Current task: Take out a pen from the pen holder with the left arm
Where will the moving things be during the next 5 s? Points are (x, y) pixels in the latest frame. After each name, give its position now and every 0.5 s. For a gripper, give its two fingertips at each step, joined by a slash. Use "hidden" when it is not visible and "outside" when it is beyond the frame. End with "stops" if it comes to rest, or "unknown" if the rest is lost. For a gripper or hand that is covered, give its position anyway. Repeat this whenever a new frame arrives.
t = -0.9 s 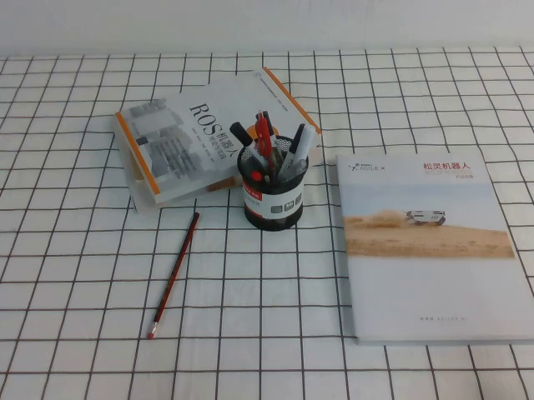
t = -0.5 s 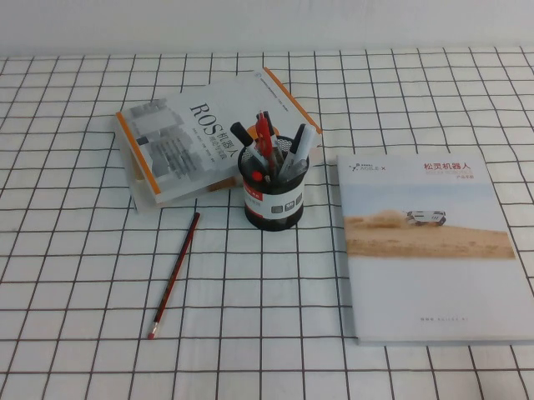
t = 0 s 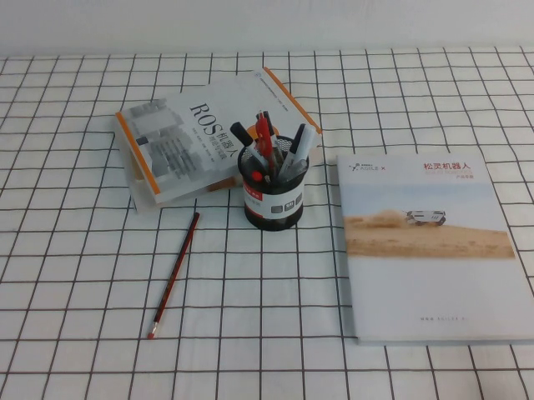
black marker pen with red cap: (262, 188) (262, 188) (262, 188) (262, 188) (262, 188) (262, 188) (262, 188) hidden hidden hidden (214, 152)
black robot gripper: outside (31, 143)/(38, 151) (106, 153)/(115, 160) (189, 178)/(217, 191) (219, 179)/(264, 196) (231, 145)/(278, 155) (249, 146)/(285, 156) (259, 153)/(278, 155) (263, 149)/(274, 153) (247, 115)/(260, 120) (198, 107)/(212, 111)

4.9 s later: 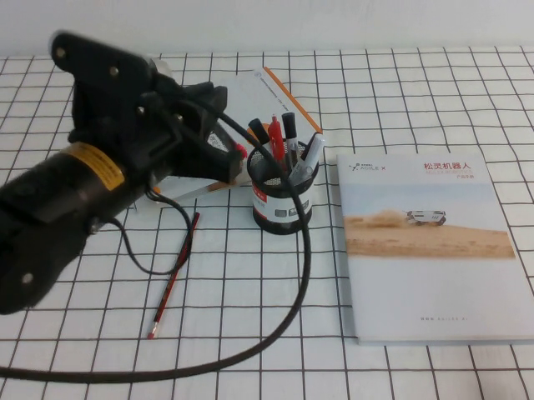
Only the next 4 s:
black marker pen with red cap: (228, 129) (158, 242) (140, 270) (150, 278) (155, 273) (147, 269) stops
black robot gripper: (209, 85)/(224, 90) (154, 193)/(165, 196) (143, 222)/(158, 226) (163, 230)/(178, 235) (175, 225)/(191, 230) (177, 151)/(185, 162) (121, 184)/(130, 191) (74, 226)/(85, 231) outside

